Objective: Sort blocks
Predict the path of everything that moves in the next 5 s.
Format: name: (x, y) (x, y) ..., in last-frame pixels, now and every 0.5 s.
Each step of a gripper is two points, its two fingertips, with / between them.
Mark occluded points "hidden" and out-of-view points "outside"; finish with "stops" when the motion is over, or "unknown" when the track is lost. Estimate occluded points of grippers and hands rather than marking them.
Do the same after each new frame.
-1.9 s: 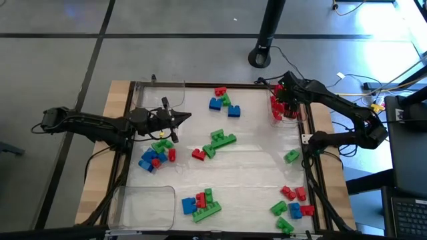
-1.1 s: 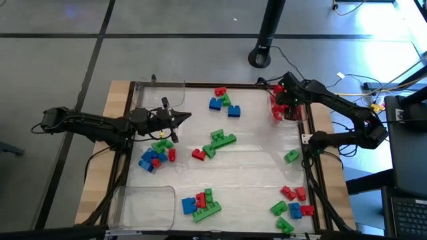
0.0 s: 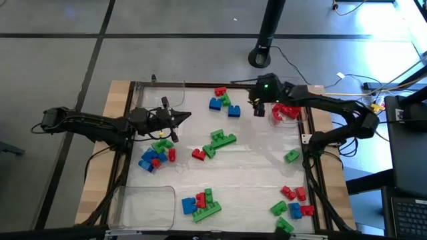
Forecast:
small green block: (225, 100) (225, 100) (225, 100) (225, 101) (225, 101) (226, 102) (229, 104) (232, 105) stops
robot's right gripper: (248, 102)/(249, 92) (234, 100)/(235, 90) (222, 94)/(223, 84) (222, 91)/(223, 82) (221, 93)/(221, 85) (225, 95)/(225, 86) (228, 97)/(227, 88) (227, 99)/(227, 91) (228, 98)/(227, 91) (230, 97)/(230, 91) (238, 93)/(237, 87)

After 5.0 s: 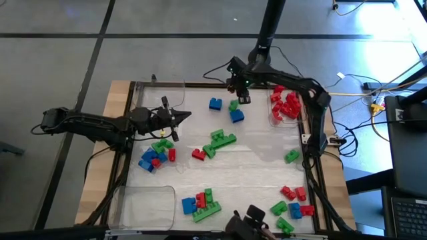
robot's right gripper: (238, 93)/(237, 87) (253, 92)/(253, 85) (279, 96)/(281, 89) (290, 102)/(293, 94) (287, 103)/(292, 91) (244, 108)/(245, 93) (225, 134)/(223, 118) (208, 152)/(203, 138) (201, 161)/(198, 148) (201, 162)/(199, 148) (202, 159)/(200, 150)

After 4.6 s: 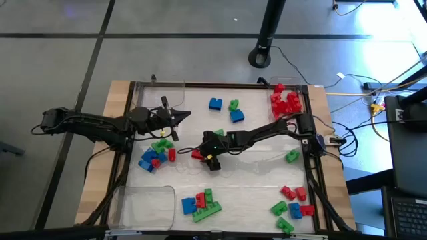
red block: (198, 155) (198, 154) (198, 153) (198, 151) (204, 143) (228, 124) (268, 97) (277, 95) (284, 97) stops
robot's right gripper: (201, 161)/(199, 148) (202, 158)/(200, 151) (201, 151)/(200, 149) (201, 149)/(201, 149) (207, 138)/(207, 138) (232, 120)/(232, 120) (274, 96)/(274, 96) (294, 91)/(295, 90) (289, 101)/(293, 92) (275, 133)/(275, 124) (280, 175)/(279, 167)

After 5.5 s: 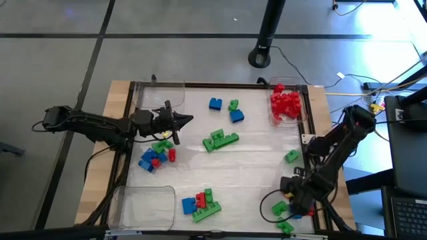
robot's left gripper: (194, 118)/(194, 118) (193, 117)/(193, 117) (193, 117)/(193, 117) (193, 117)/(193, 117) (193, 117)/(193, 117) (193, 117)/(193, 117) (194, 118)/(194, 119) (194, 120)/(194, 120) (194, 122)/(194, 122) (212, 127)/(212, 127) (220, 133)/(220, 133)
robot's right gripper: (290, 199)/(291, 190) (287, 199)/(290, 185) (285, 197)/(288, 185) (286, 192)/(287, 186) (280, 181)/(281, 174) (272, 138)/(273, 131) (282, 110)/(284, 104) (284, 102)/(289, 94) (273, 104)/(278, 92) (248, 107)/(252, 93) (247, 100)/(253, 86)

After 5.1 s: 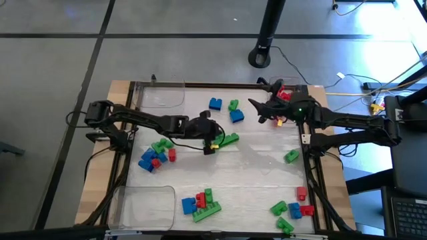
small green block: (218, 135) (218, 135) (218, 135) (218, 135) (218, 133) (218, 133) (218, 132) (211, 120) hidden hidden hidden
robot's left gripper: (222, 132)/(222, 132) (221, 129)/(221, 132) (213, 126)/(217, 135) (217, 127)/(220, 135) (216, 128)/(218, 135) (217, 130)/(217, 133) (217, 131)/(217, 133) (213, 119)/(214, 122) (184, 94)/(186, 97) (163, 84)/(166, 87) (159, 86)/(165, 90)
robot's right gripper: (248, 99)/(254, 85) (247, 105)/(251, 90) stops

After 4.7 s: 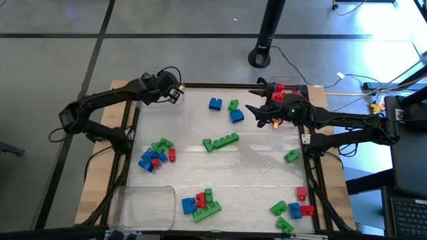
robot's left gripper: (162, 84)/(165, 86) (166, 92)/(172, 97) (170, 127)/(172, 134) (167, 134)/(167, 142) (166, 139)/(164, 146) (167, 141)/(165, 148) (167, 142)/(166, 147) (176, 131)/(175, 137) (175, 92)/(178, 98) (162, 79)/(166, 85) (162, 84)/(168, 92)

